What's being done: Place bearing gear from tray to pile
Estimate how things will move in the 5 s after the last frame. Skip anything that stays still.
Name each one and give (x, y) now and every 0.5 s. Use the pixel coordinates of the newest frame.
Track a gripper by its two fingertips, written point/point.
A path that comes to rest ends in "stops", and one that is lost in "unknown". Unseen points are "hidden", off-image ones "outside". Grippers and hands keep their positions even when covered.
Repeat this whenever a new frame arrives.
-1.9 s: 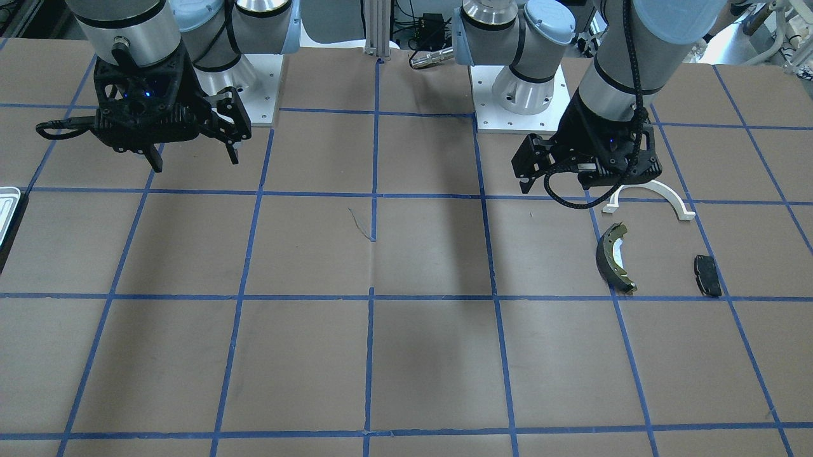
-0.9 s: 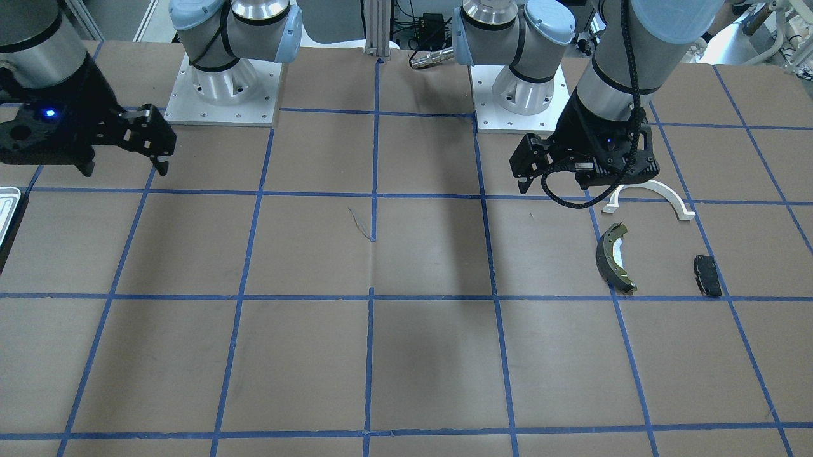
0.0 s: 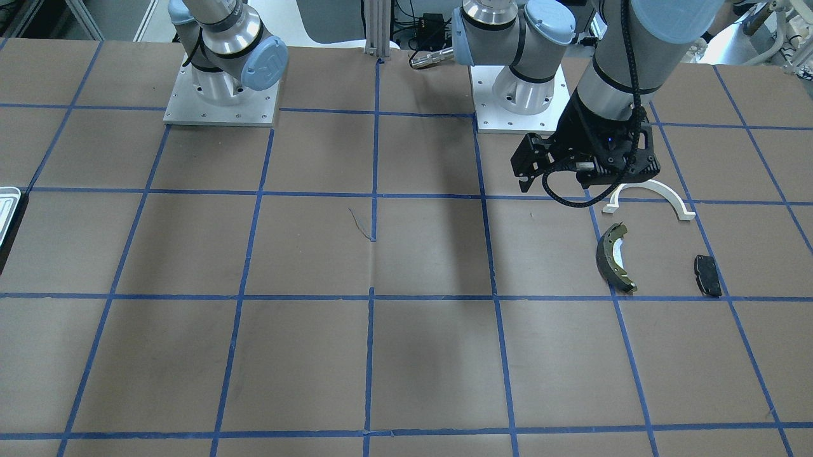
robot's right gripper: outside outside outside outside outside outside outside outside (168, 294)/(154, 295) (347, 279)/(334, 280) (405, 264)/(394, 266)

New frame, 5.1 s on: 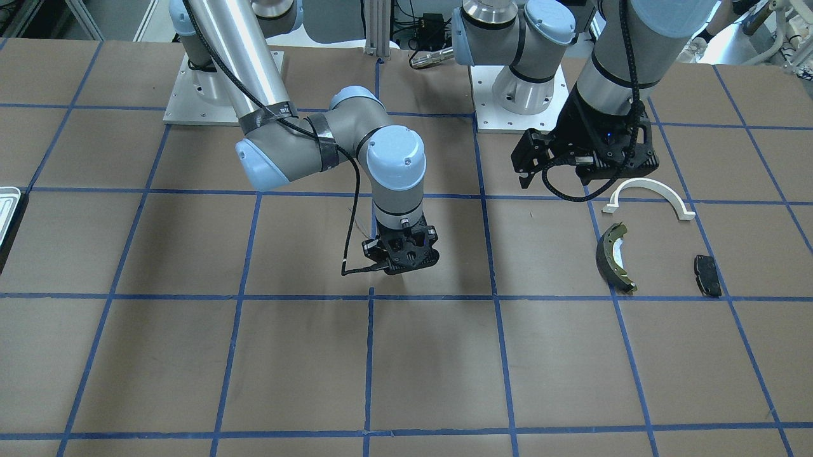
robot's left gripper: (581, 184)/(526, 187) (583, 189)/(529, 192) (559, 223)/(508, 226) (489, 243)/(441, 245) (451, 260)/(406, 261) (434, 269)/(392, 268) (421, 274)/(392, 273) (413, 274)/(399, 274) (425, 281)/(413, 281) (525, 301)/(513, 301) (657, 285)/(645, 285)
robot's right gripper: (406, 263)/(395, 266) (390, 270)/(351, 280) (258, 273)/(204, 294) (99, 248)/(44, 279) outside outside outside outside outside outside outside

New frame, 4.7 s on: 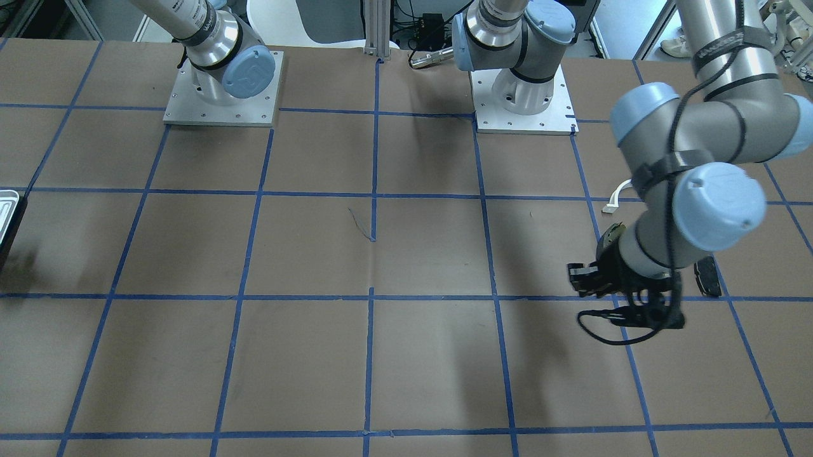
robot's left gripper: (593, 295)/(580, 294) (678, 277)/(666, 277) (674, 270)/(664, 270) (660, 273)/(650, 274) (648, 271)/(638, 272) (649, 269)/(639, 270) (653, 268)/(642, 269) (685, 281)/(646, 283) (642, 297)/(592, 300) (506, 285)/(457, 290) (441, 281)/(395, 285)
robot's right gripper: outside outside (77, 268)/(70, 273) (228, 291)/(222, 296) (353, 288)/(346, 291) (409, 275)/(402, 277) (395, 279)/(351, 286) (271, 255)/(210, 261) (214, 174)/(143, 176) (214, 158)/(142, 159) (214, 155)/(143, 156)

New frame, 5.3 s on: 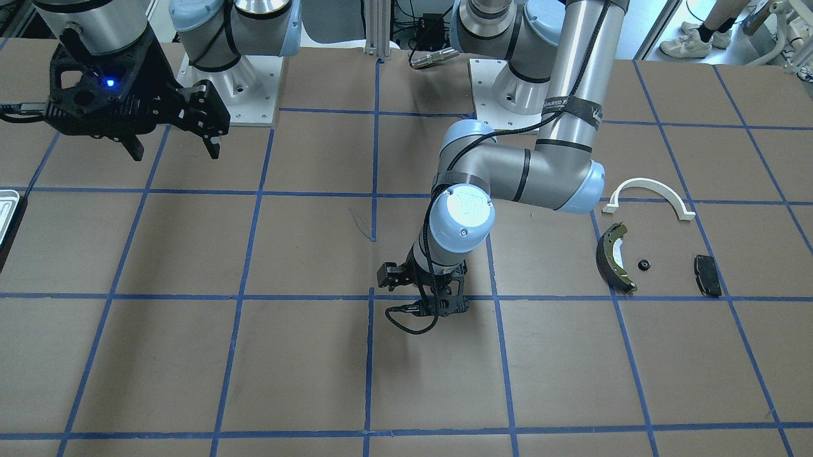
robot's left gripper: (436, 284)/(393, 288) (432, 285)/(399, 288) (432, 284)/(400, 287) (430, 282)/(403, 285) (427, 281)/(406, 284) (426, 285)/(415, 286) (502, 297)/(490, 299) (646, 288)/(634, 289) (715, 264)/(703, 265) (691, 264)/(681, 264) (673, 268)/(663, 268)

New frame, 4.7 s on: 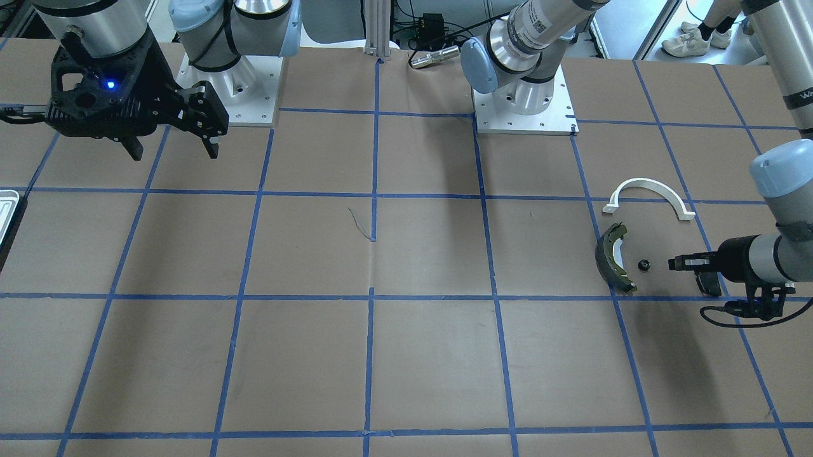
robot's left gripper: (681, 267)/(671, 267) (666, 266)/(657, 266) (660, 264)/(651, 264) (662, 266)/(653, 266) (664, 267)/(653, 267) (686, 267)/(655, 267) (720, 273)/(675, 272) (700, 260)/(641, 261) (615, 235)/(550, 233) (579, 206)/(517, 201) (587, 179)/(527, 175)

